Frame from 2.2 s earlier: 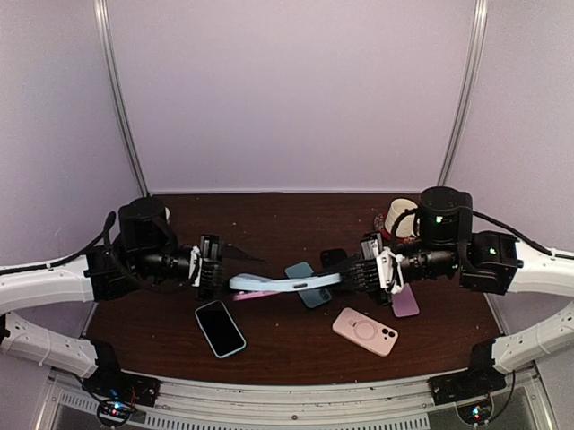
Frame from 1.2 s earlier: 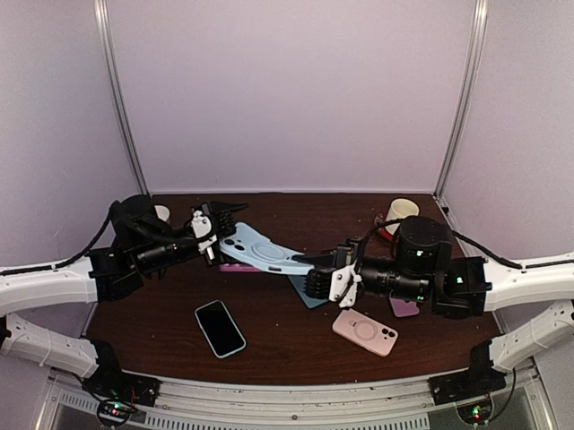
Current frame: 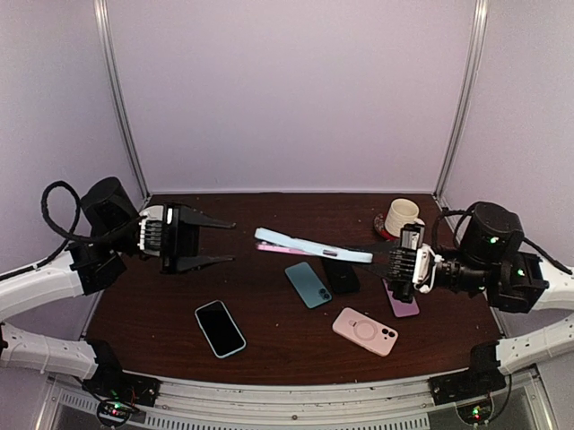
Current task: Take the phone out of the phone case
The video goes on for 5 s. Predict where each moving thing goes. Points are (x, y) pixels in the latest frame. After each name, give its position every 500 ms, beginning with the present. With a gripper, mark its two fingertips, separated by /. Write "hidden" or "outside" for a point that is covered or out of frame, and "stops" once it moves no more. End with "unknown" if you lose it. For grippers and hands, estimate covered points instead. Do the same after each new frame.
light blue ring phone case: (314, 247) (301, 247) (288, 246) (293, 243) (303, 244) (297, 256) (289, 259) (279, 258) (274, 267) (267, 298) (264, 299)
pink phone: (313, 252) (302, 251) (289, 251) (293, 248) (302, 249) (298, 261) (290, 264) (279, 264) (274, 272) (266, 302) (263, 302)
robot's left gripper: (235, 228)/(233, 259) (234, 248)/(231, 269) (241, 257)/(236, 278) (239, 256)/(235, 277) (235, 252)/(233, 273) (234, 255)/(231, 277) (240, 260)/(235, 283) (246, 250)/(246, 253) (252, 266)/(252, 269) (247, 297)/(246, 299) (245, 297)/(244, 299)
robot's right gripper: (343, 253)/(344, 247) (333, 255)/(334, 249) (320, 254)/(321, 248) (324, 251)/(325, 245) (334, 249)/(335, 243) (327, 264)/(328, 258) (321, 266)/(322, 260) (298, 256)/(299, 250) (311, 281)/(322, 214) (273, 299)/(279, 247) (269, 328)/(273, 281)

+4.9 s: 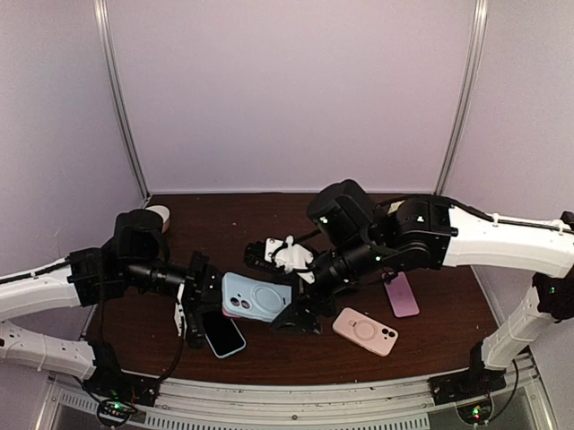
light blue ring phone case: (265, 298) (263, 302) (263, 304) (264, 302) (266, 293) (269, 279) (276, 251) (279, 217) (266, 235) (263, 265) (258, 281)
robot's right gripper: (270, 327)/(274, 281) (266, 331)/(271, 286) (265, 327)/(268, 289) (267, 325)/(269, 290) (266, 310)/(273, 280) (265, 301)/(277, 274) (272, 269)/(293, 246) (271, 223)/(297, 206) (257, 246)/(282, 235) (254, 274)/(280, 266) (246, 284)/(276, 275)

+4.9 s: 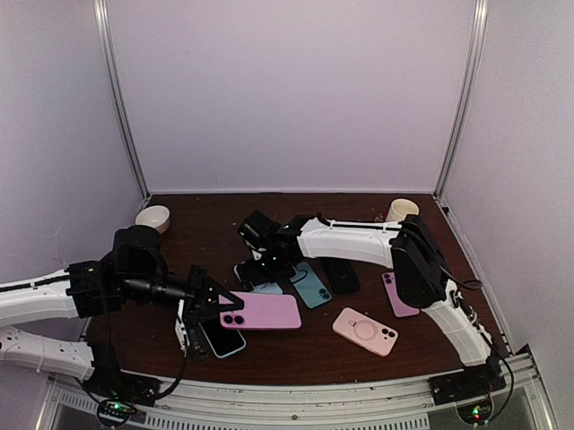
pink phone: (260, 310) (260, 311) (261, 313) (262, 317) (263, 318) (264, 319) (278, 316) (285, 325) (292, 334) (296, 336) (296, 338)
robot's left gripper: (241, 305)/(241, 307) (241, 305)/(240, 306) (242, 307)/(242, 309) (245, 311)/(244, 313) (245, 311)/(244, 313) (246, 308)/(243, 313) (233, 257)/(230, 296) (181, 207)/(210, 243) (177, 258)/(212, 269) (176, 292)/(210, 296) (172, 294)/(207, 298)
robot's right gripper: (247, 284)/(276, 275) (265, 252)/(297, 237) (309, 260)/(324, 223) (302, 340)/(293, 289) (272, 340)/(271, 301) (271, 337)/(271, 306) (285, 333)/(293, 305) (285, 332)/(302, 311) (288, 347)/(308, 329) (291, 350)/(314, 330) (270, 337)/(301, 315)

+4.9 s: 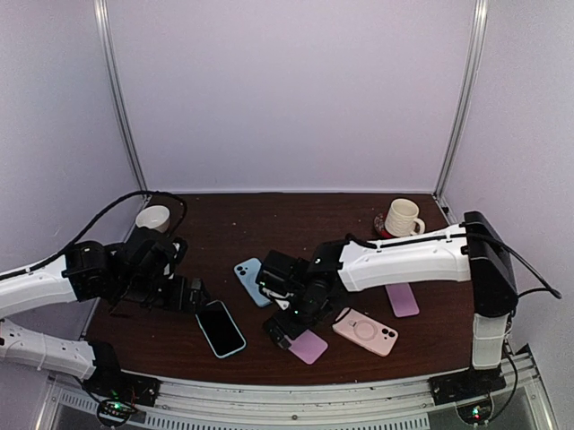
pale cyan phone case: (220, 329) (220, 329) (220, 329) (220, 329) hidden hidden (257, 300) (259, 289) (258, 287) (258, 291) (261, 279)
black-screened phone: (220, 329) (220, 329) (220, 329) (220, 329) hidden hidden (257, 300) (259, 289) (258, 287) (258, 291) (261, 279)
robot's left gripper: (174, 295)/(208, 298) (157, 293)/(193, 295) (147, 295)/(182, 295) (148, 295)/(184, 295) (149, 296)/(185, 296) (150, 294)/(185, 296) (158, 284)/(187, 288) (183, 283)/(201, 288) (215, 284)/(222, 288) (230, 287)/(230, 288) (231, 277)/(232, 279)
robot's right gripper: (276, 342)/(306, 319) (224, 329)/(260, 312) (209, 331)/(245, 316) (207, 344)/(241, 327) (210, 345)/(241, 326) (216, 344)/(240, 328) (253, 329)/(275, 305) (261, 309)/(284, 281) (260, 318)/(278, 282) (261, 317)/(278, 280) (290, 282)/(318, 242)

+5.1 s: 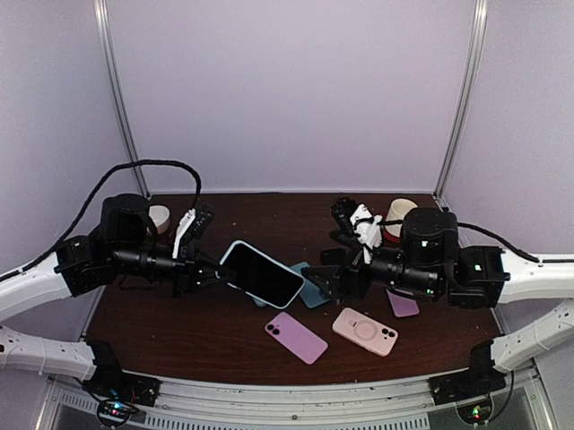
pale cyan phone case: (262, 274) (273, 267) (279, 260) (277, 254) (284, 260) (300, 285) (304, 307) (302, 312) (299, 316) (297, 320) (297, 334)
black-screened phone: (262, 274) (273, 268) (279, 263) (276, 259) (284, 266) (300, 288) (304, 308) (302, 313) (299, 317) (297, 321) (297, 334)
robot's left gripper: (233, 272)/(234, 275) (242, 264)/(241, 269) (246, 257)/(245, 262) (242, 250)/(241, 256) (251, 249)/(241, 292) (257, 274)/(245, 306) (263, 296)/(253, 319) (266, 309)/(258, 327) (266, 318)/(261, 328) (265, 326)/(260, 334) (258, 346)/(253, 353)
robot's right gripper: (301, 273)/(329, 237) (323, 313)/(331, 270) (307, 291)/(309, 267) (298, 266)/(298, 259) (304, 275)/(304, 269) (322, 292)/(322, 287) (325, 309)/(324, 304) (322, 309)/(321, 304) (321, 311)/(320, 306) (318, 313)/(317, 309) (313, 329)/(310, 325)

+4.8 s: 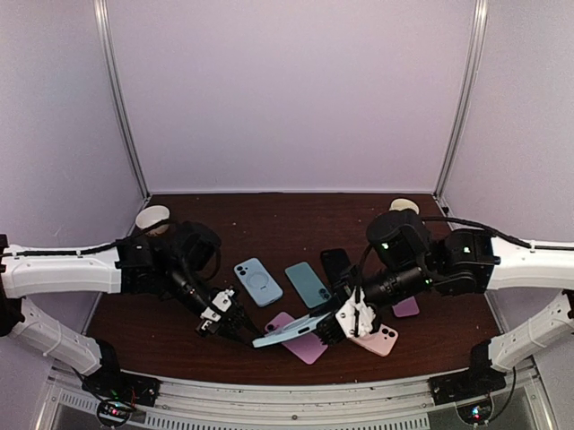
pale cyan phone case: (294, 328) (301, 342) (314, 326) (304, 312) (296, 310) (294, 305) (291, 302) (285, 305) (283, 315) (295, 290) (308, 264)
black-screened phone: (294, 329) (301, 343) (314, 328) (304, 314) (296, 312) (294, 308) (292, 306) (287, 311) (287, 323) (298, 298) (309, 271)
robot's left gripper: (262, 338)/(256, 346) (263, 339)/(260, 343) (258, 307)/(247, 334) (257, 302)/(246, 330) (257, 313)/(249, 330) (255, 313)/(250, 322) (251, 319)/(247, 328) (249, 328)/(243, 337) (247, 337)/(242, 345) (254, 308)/(246, 330) (235, 265)/(236, 287)
robot's right gripper: (314, 322)/(312, 318) (314, 338)/(311, 335) (333, 319)/(331, 315) (325, 307)/(324, 302) (317, 305)/(316, 299) (316, 301)/(315, 295) (311, 301)/(309, 296) (306, 303)/(303, 298) (306, 314)/(302, 309) (316, 301)/(313, 296) (338, 266)/(337, 260)

